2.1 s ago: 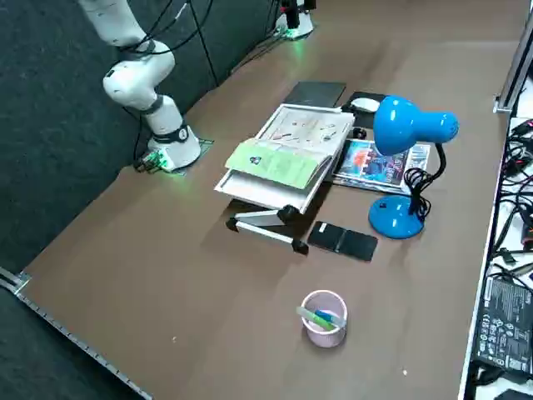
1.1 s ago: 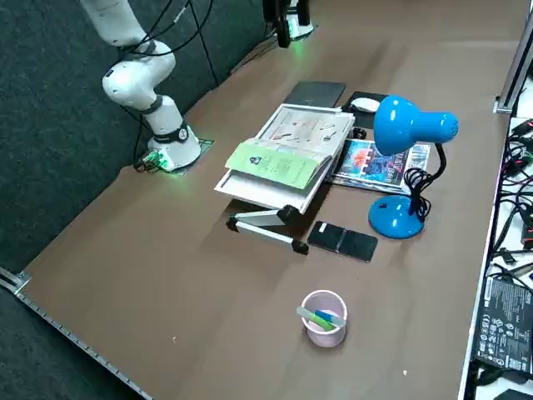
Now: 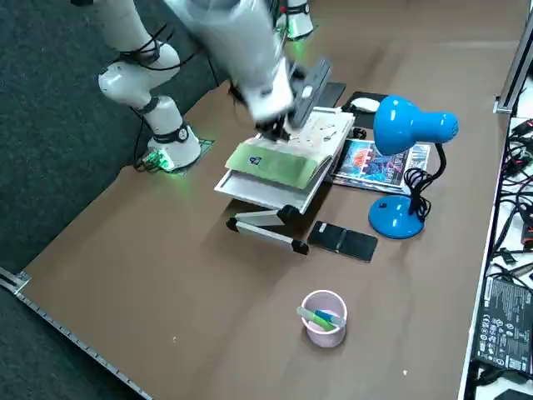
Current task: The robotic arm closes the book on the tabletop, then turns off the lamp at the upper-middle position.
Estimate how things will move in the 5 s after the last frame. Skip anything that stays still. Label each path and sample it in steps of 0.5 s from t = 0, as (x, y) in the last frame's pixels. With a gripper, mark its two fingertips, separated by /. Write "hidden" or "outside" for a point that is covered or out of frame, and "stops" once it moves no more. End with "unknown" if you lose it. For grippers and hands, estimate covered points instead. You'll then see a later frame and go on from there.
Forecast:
green illustrated book: (291, 147) (291, 147) (291, 147) (291, 147) (292, 146) (294, 144) (297, 140) (300, 136) (303, 132) (303, 127) (303, 123)
gripper: (283, 144)/(298, 115) (274, 176)/(286, 147) (280, 182)/(289, 155) (281, 187)/(289, 160) (277, 192)/(284, 164) (282, 184)/(287, 158) (293, 166)/(296, 144) (298, 148)/(300, 126) (306, 133)/(308, 116) (316, 114)/(318, 99) (322, 106)/(324, 99)

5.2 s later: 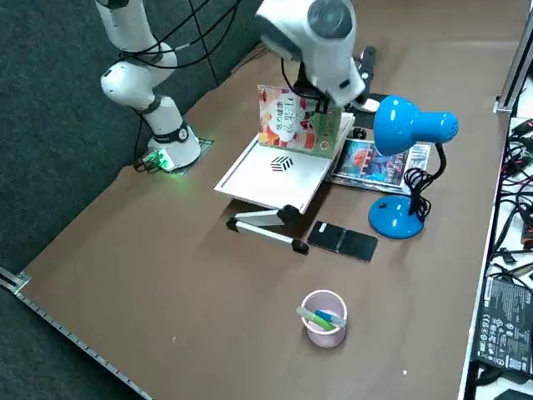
gripper: (324, 104)/(325, 98) (326, 94)/(328, 88) (328, 87)/(329, 84) (327, 89)/(329, 86) (342, 98)/(343, 96) (365, 125)/(366, 125) (370, 146)/(370, 146) (370, 167)/(370, 167) (374, 181)/(374, 180) (376, 190)/(375, 190) (377, 198)/(377, 197)

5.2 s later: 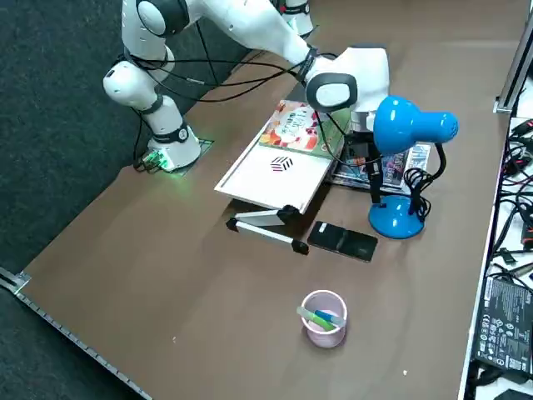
gripper: (376, 199)/(376, 199) (378, 201)/(378, 200) (377, 202)/(377, 202) (377, 202)/(377, 201) (389, 178)/(389, 178) (398, 125)/(397, 124) (400, 82)/(400, 81) (374, 55)/(378, 47) (342, 38)/(354, 21) (326, 35)/(341, 16) (313, 33)/(329, 15)

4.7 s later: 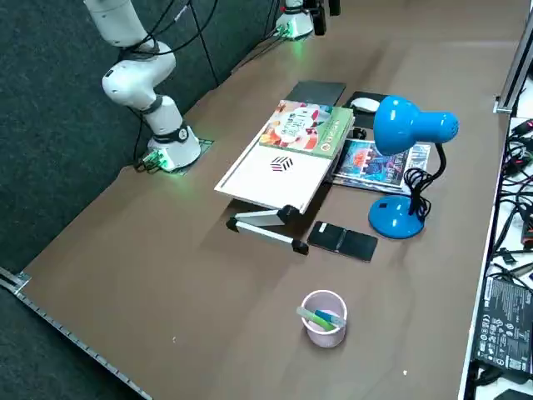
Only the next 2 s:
gripper: (320, 34)/(335, 16) (307, 31)/(324, 13) (292, 37)/(311, 19) (287, 39)/(307, 21) (283, 44)/(301, 25)

